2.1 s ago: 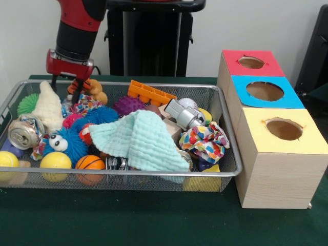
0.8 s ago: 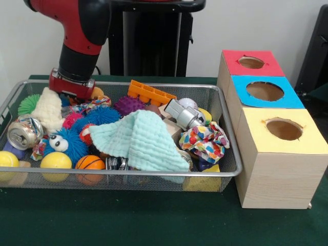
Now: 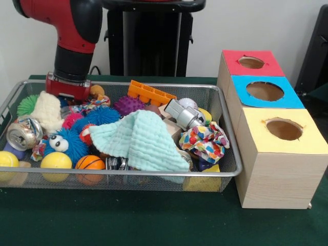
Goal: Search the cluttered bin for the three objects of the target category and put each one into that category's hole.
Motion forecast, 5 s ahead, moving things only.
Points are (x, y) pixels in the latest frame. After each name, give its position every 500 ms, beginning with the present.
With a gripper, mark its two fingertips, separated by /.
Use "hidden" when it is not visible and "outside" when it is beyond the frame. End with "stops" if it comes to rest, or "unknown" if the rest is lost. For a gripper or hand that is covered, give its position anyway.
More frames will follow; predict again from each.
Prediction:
crumpled clear and blue plastic: (67, 111) (68, 112) (82, 113) (89, 113) (83, 119) (78, 119) (69, 117) (38, 145) (33, 155) stops
cream cloth: (48, 113) (48, 113) (52, 117) (58, 117) (62, 113) (64, 111) (64, 110) stops
blue spiky toy with eyes: (102, 119) (103, 119) (110, 120) (115, 121) (116, 123) (117, 123) (117, 121) (107, 124) stops
multicolored spiky caterpillar toy: (83, 128) (83, 128) (87, 132) (89, 137) (87, 142) (86, 143) (85, 143) stops
mint green cloth: (140, 141) (140, 141) (144, 142) (147, 142) (149, 143) stops
gripper: (69, 123)/(53, 120) (70, 124)/(54, 123) (81, 130)/(64, 130) (96, 131)/(78, 131) (98, 125)/(79, 124) (102, 119)/(83, 119) (106, 111)/(87, 110) (110, 101)/(90, 100) (109, 90)/(89, 89) (101, 83)/(80, 81) (93, 99)/(71, 97)

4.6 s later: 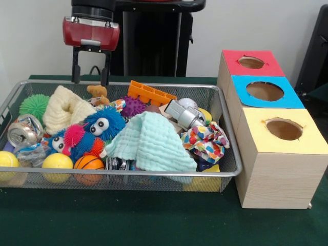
gripper: (98, 84)/(77, 82) (93, 104)/(72, 102) (85, 128)/(66, 125) (60, 129)/(44, 123) (44, 118)/(29, 109) (39, 127)/(26, 117) (39, 133)/(26, 123) (27, 139)/(14, 129) (13, 144)/(2, 134) (14, 147)/(3, 136) (17, 147)/(5, 137)

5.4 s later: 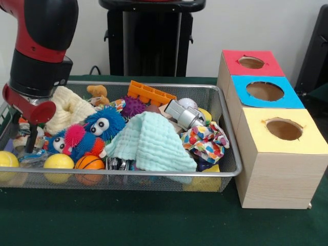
crumpled clear and blue plastic: (33, 160) (33, 161) (33, 163) (34, 164) (34, 166) stops
crushed silver can: (28, 138) (30, 139) (25, 142) (21, 143) (23, 144) (24, 145) stops
gripper: (21, 148)/(9, 138) (28, 152)/(15, 142) (38, 163)/(26, 154) (38, 172)/(25, 163) (50, 167)/(36, 157) (92, 144)/(76, 133) (97, 140)/(83, 128) (71, 128)/(58, 115) (45, 118)/(33, 103) (50, 124)/(37, 110) (51, 139)/(38, 125)

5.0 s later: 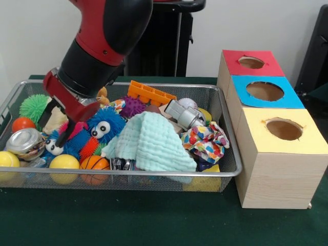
gripper: (51, 139)/(38, 125) (50, 159)/(34, 144) (52, 177)/(36, 162) (49, 180)/(34, 166) (42, 176)/(27, 161) (41, 171)/(25, 156) (43, 170)/(27, 155) (50, 170)/(35, 155) (50, 167)/(34, 152) (49, 160)/(33, 145) (52, 160)/(37, 146)

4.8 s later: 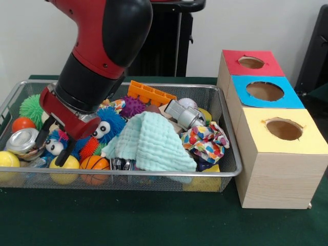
crumpled clear and blue plastic: (35, 168) (35, 168) (34, 167) (35, 167) (35, 167) (35, 167) (35, 167) (36, 168) (42, 165) (65, 144) (96, 102)
crushed silver can: (26, 144) (26, 144) (27, 140) (27, 142) (26, 142) (26, 142) (25, 142) (25, 143) (28, 145) (32, 149) (33, 151)
mint green cloth: (150, 143) (150, 143) (150, 143) (150, 143) (150, 143) (150, 143) (150, 143) (150, 143) (153, 143) (159, 142) (160, 141)
yellow ball: (64, 169) (64, 169) (64, 170) (64, 170) (64, 170) (64, 170) (64, 170) (64, 170) (70, 168) (85, 162) (87, 166)
small orange basketball: (95, 170) (95, 170) (95, 170) (95, 170) (95, 170) (95, 170) (95, 170) (95, 170) (101, 170) (113, 171) (119, 171)
gripper: (51, 159)/(35, 144) (50, 161)/(35, 147) (39, 159)/(25, 145) (38, 161)/(24, 147) (36, 171)/(21, 158) (32, 176)/(18, 163) (31, 175)/(23, 167) (29, 176)/(23, 170) (34, 174)/(29, 169) (58, 159)/(52, 154) (93, 108)/(86, 102)

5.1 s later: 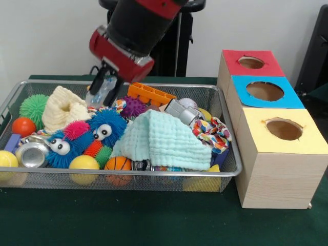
crumpled clear and blue plastic: (101, 93) (116, 48) (114, 55) (122, 67) (146, 77) (166, 80) (182, 80) (201, 77) (217, 73) (224, 72) (225, 73)
gripper: (100, 94)/(93, 89) (111, 48)/(104, 42) (107, 45)/(100, 41) (114, 71)/(108, 67) (144, 78)/(138, 75) (166, 82)/(159, 79) (181, 83)/(174, 80) (206, 77)/(199, 75) (218, 74)/(211, 72) (227, 72)/(220, 70) (224, 76)/(217, 73)

